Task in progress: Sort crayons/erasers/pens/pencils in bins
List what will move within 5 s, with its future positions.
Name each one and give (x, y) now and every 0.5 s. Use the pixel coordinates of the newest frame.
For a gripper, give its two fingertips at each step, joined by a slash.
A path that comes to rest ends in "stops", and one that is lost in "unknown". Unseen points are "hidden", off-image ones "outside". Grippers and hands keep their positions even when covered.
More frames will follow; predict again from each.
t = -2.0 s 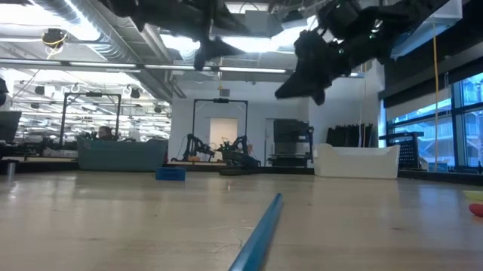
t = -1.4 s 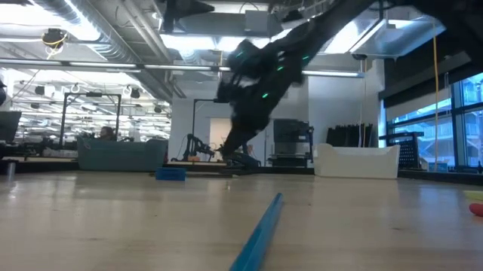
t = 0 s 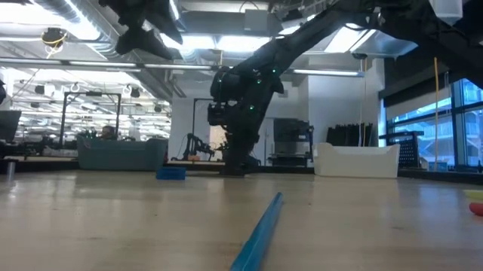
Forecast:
black pencil: (202, 176) (211, 176) (214, 176) (214, 176) (214, 176) (214, 176) (224, 175) (237, 174) (251, 173) stops
robot's left gripper: (173, 58)/(183, 44) (161, 63)/(171, 49) (161, 66)/(171, 54) (183, 55)/(191, 43) (183, 55)/(191, 43) (176, 62)/(184, 51) (175, 63)/(183, 52) (154, 74)/(164, 64) (161, 69)/(168, 57) (180, 57)/(188, 42) (171, 60)/(180, 46)
robot's right gripper: (227, 173)/(227, 173) (234, 154)/(234, 154) (255, 119)/(255, 119) (257, 136)/(257, 136) (246, 170)/(245, 170) (241, 180)/(241, 179) (240, 177)/(240, 177) (254, 111)/(254, 112) (280, 117)/(281, 117) (266, 167)/(266, 165) (269, 179)/(269, 179)

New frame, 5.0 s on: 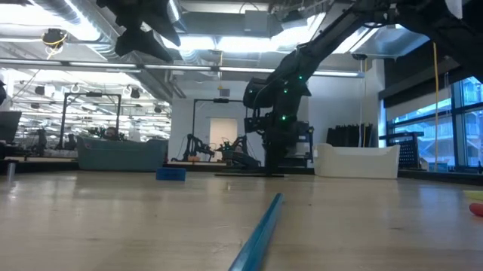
black pencil: (249, 175) (256, 168) (252, 148) (247, 175) (247, 175) (247, 175) (247, 175) (250, 173) (250, 126) hidden hidden
robot's left gripper: (171, 60)/(180, 46) (170, 60)/(179, 47) (145, 73)/(153, 61) (169, 70)/(176, 56) (169, 69)/(176, 54) (169, 69)/(177, 54) (169, 69)/(177, 54) (169, 69)/(177, 54) (169, 69)/(177, 54) (192, 48)/(198, 32) (210, 6)/outside
robot's right gripper: (269, 179)/(269, 179) (278, 181)/(278, 181) (269, 107)/(269, 107) (263, 115)/(264, 116) (275, 173)/(274, 170) (279, 180)/(278, 178) (281, 181)/(280, 180) (281, 180)/(280, 179) (282, 138)/(282, 139) (267, 61)/(267, 63) (242, 9)/(242, 12)

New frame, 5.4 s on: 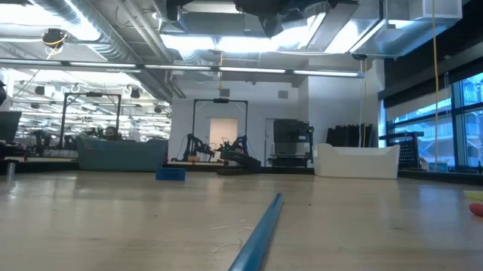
black pencil: hidden hidden (227, 5) (190, 24) (148, 80) (141, 107) (138, 125) hidden hidden hidden hidden
robot's left gripper: outside outside outside (202, 23)/(202, 23) (154, 78)/(155, 78) (142, 109)/(142, 109) (134, 129)/(134, 130) (127, 135)/(128, 137) (122, 121)/(124, 123) (157, 80)/(159, 79) (182, 53)/(181, 49)
robot's right gripper: (238, 3)/(237, 6) (237, 3)/(237, 6) (237, 3)/(237, 6) (241, 26)/(243, 33) (245, 32)/(247, 41) (248, 38)/(250, 46) (250, 40)/(252, 49) (253, 46)/(256, 54) (244, 54)/(244, 63) (214, 57)/(211, 66) (241, 89)/(222, 97)

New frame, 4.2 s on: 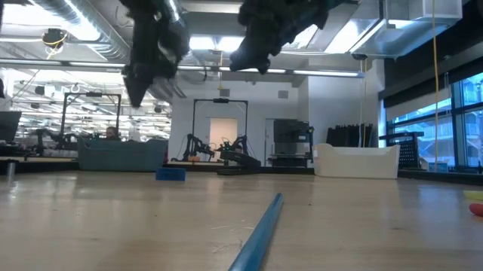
blue pencil: (260, 236) (260, 236) (260, 236) (260, 236) (147, 234) (173, 132) hidden hidden (89, 183) (86, 187) (96, 187)
robot's left gripper: (133, 108)/(135, 109) (170, 66)/(171, 63) (189, 46)/(188, 42) (199, 49)/(201, 44) (195, 40)/(199, 33) (184, 23)/(188, 14) outside outside outside outside outside
robot's right gripper: (232, 58)/(231, 67) (214, 67)/(208, 76) (282, 113)/(253, 120) (286, 212)/(250, 208) (273, 218)/(269, 218) (260, 167)/(256, 166) outside (209, 28)/(208, 30) (177, 140)/(175, 142) (141, 184)/(137, 181) (180, 199)/(179, 198)

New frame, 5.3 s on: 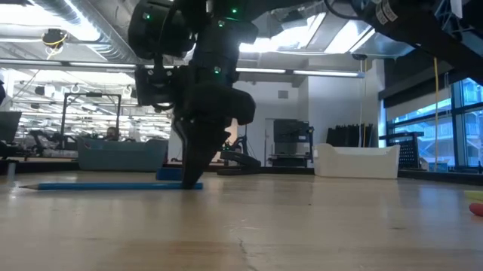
blue pencil: (112, 186) (164, 132) (179, 59) (172, 57) (186, 94) (199, 130) (211, 157) (219, 170) (222, 175) stops
robot's left gripper: outside outside outside outside outside outside outside outside (181, 19)/(186, 12) (182, 29)/(188, 21) (179, 32)/(185, 24)
robot's right gripper: (196, 201)/(196, 201) (207, 127)/(207, 128) (215, 64)/(216, 64) (163, 26)/(164, 27) outside outside (203, 86)/(203, 88) (256, 116)/(257, 120) (275, 147)/(277, 149) (249, 173)/(251, 174) (257, 177)/(258, 177)

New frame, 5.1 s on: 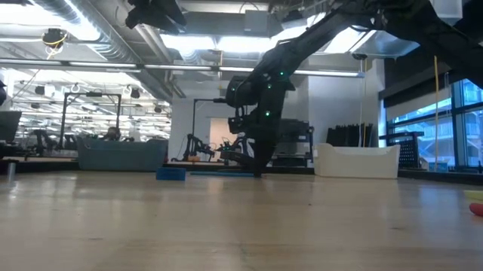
blue pencil: (224, 175) (237, 173) (252, 171) (250, 175) (250, 175) (250, 175) (250, 175) (250, 175) (250, 175) (241, 160) (237, 170)
robot's left gripper: (178, 32)/(185, 25) (177, 34)/(183, 26) (170, 37)/(176, 30) (167, 40)/(171, 34) (166, 43)/(171, 37) (166, 43)/(172, 37) (166, 43)/(172, 37) (166, 43)/(172, 37) (166, 43)/(172, 37) (166, 43)/(172, 37) (162, 37)/(168, 31)
robot's right gripper: (258, 177)/(258, 177) (273, 178)/(273, 178) (284, 157)/(284, 157) (282, 161)/(282, 160) (278, 166)/(276, 165) (284, 178)/(283, 178) (285, 180)/(284, 180) (284, 180)/(283, 180) (284, 180)/(283, 180) (272, 166)/(271, 165) (258, 145)/(258, 145)

